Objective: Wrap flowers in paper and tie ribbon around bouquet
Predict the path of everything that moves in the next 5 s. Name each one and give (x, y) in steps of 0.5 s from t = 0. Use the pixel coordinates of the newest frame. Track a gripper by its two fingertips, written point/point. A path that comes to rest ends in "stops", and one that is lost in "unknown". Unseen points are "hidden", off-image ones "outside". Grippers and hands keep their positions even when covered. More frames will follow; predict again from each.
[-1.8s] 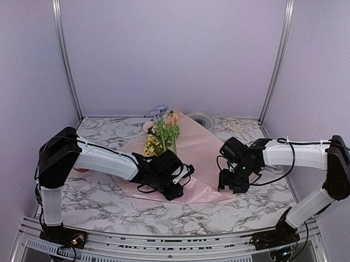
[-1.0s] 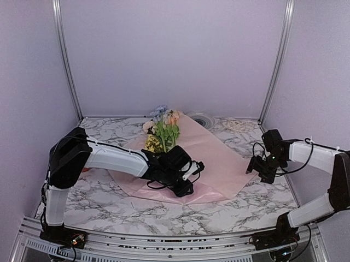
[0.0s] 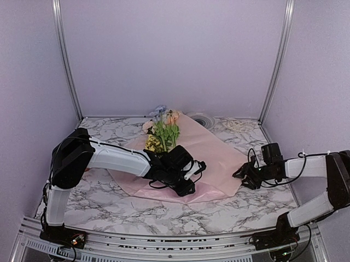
pink wrapping paper: (180, 165) (180, 165) (177, 162) (170, 160) (175, 160) (177, 161) (177, 161) (178, 160) (178, 159) (171, 158) (162, 156)
robot's left gripper: (189, 187)/(194, 193) (189, 187)/(194, 193) (189, 186)/(193, 191) (190, 185)/(194, 189) (189, 184)/(193, 188) (189, 184)/(193, 188) (189, 184)/(193, 188) (187, 182)/(191, 186) (172, 180)/(179, 185) stops
robot's right gripper: (233, 175)/(240, 182) (229, 172)/(232, 176) (222, 159)/(222, 159) (204, 151)/(204, 151) (201, 162)/(210, 167) (206, 188)/(215, 191) (203, 186)/(211, 188) (209, 181)/(210, 181) (211, 182)/(211, 182) (197, 173)/(197, 173) (175, 180)/(176, 180)

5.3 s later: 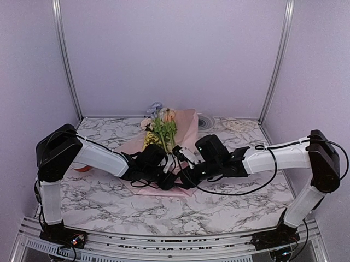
pink wrapping paper: (160, 155) (160, 154) (158, 153) (160, 153) (166, 153) (173, 154) (178, 154) (174, 154) (168, 154) stops
robot's left gripper: (171, 179)/(178, 183) (170, 178)/(176, 182) (165, 176)/(172, 180) (165, 175)/(171, 179) (165, 175)/(172, 178) (165, 175)/(172, 178) (181, 175)/(187, 180) (191, 179)/(197, 184) (189, 179)/(196, 184) (174, 173)/(181, 178) (149, 175)/(159, 180)
robot's right gripper: (171, 183)/(178, 178) (168, 172)/(178, 162) (162, 178)/(170, 168) (181, 189)/(191, 179) (182, 185)/(193, 179) (198, 178)/(205, 177) (203, 180)/(206, 179) (203, 178)/(203, 178) (199, 178)/(199, 178) (196, 176)/(196, 176) (196, 176)/(196, 176)

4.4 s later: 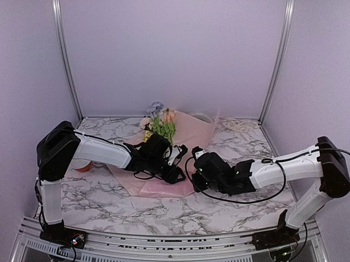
pink wrapping paper: (168, 154) (169, 154) (170, 154) (166, 154) (166, 154) (161, 154) (157, 155) stops
robot's left gripper: (178, 174)/(185, 179) (151, 175)/(161, 181) (154, 181)/(157, 183) (156, 175)/(156, 175) (155, 174)/(155, 174) (155, 174)/(155, 174) (154, 173)/(156, 174) (132, 152)/(143, 152) (140, 158)/(146, 153) (128, 151)/(134, 145) (148, 160)/(154, 154)
robot's right gripper: (195, 176)/(195, 175) (196, 176)/(196, 176) (195, 175)/(195, 175) (191, 172)/(192, 172) (179, 175)/(188, 169) (171, 173)/(176, 170) (167, 181)/(169, 180) stops

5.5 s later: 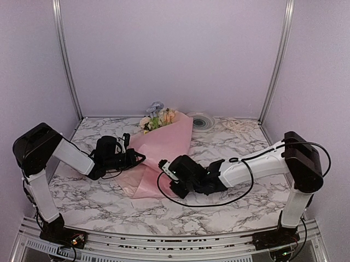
robot's left gripper: (145, 158)/(145, 158) (141, 165)/(141, 165) stops
robot's right gripper: (172, 185)/(177, 179) (171, 188)/(175, 182) (165, 189)/(166, 187) (180, 200)/(181, 199) (175, 167)/(176, 166) (195, 144)/(195, 144) (181, 136)/(182, 136) (185, 133)/(186, 134) (189, 125)/(189, 126) (173, 127)/(175, 127) (162, 185)/(162, 185)

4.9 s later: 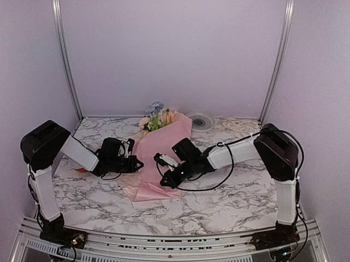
pink wrapping paper: (153, 158) (152, 158) (151, 159) (151, 159) (151, 159) (151, 159) (153, 159) (156, 157) (164, 155) (156, 158) (151, 160)
robot's left gripper: (142, 165)/(142, 165) (146, 155)/(151, 157) (147, 196)/(149, 197) (123, 200)/(128, 203) (110, 176)/(122, 173) (110, 171)/(120, 165) (120, 167)/(124, 164) (131, 153)/(131, 153) (151, 142)/(151, 142) (126, 167)/(131, 165) (125, 170)/(125, 169)

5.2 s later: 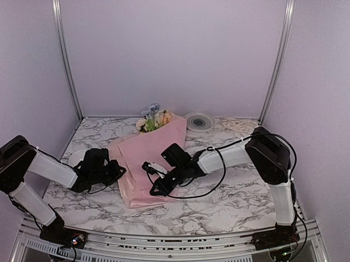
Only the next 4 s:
pink wrapping paper: (150, 160) (153, 158) (155, 156) (160, 155) (165, 155) (166, 155) (168, 156) (170, 155) (171, 155)
robot's left gripper: (125, 170)/(126, 170) (129, 160)/(130, 160) (143, 152)/(143, 152) (155, 153)/(156, 153) (162, 159)/(162, 159) (162, 160)/(162, 160) (171, 153)/(172, 153) (172, 162)/(172, 162) (171, 162)/(171, 162)
robot's right gripper: (152, 194)/(152, 194) (150, 194)/(150, 193) (151, 193)/(151, 193) (153, 195)/(153, 195) (160, 191)/(161, 191) (171, 172)/(171, 172) (170, 175)/(170, 175) (179, 161)/(179, 161) (177, 121)/(187, 124)

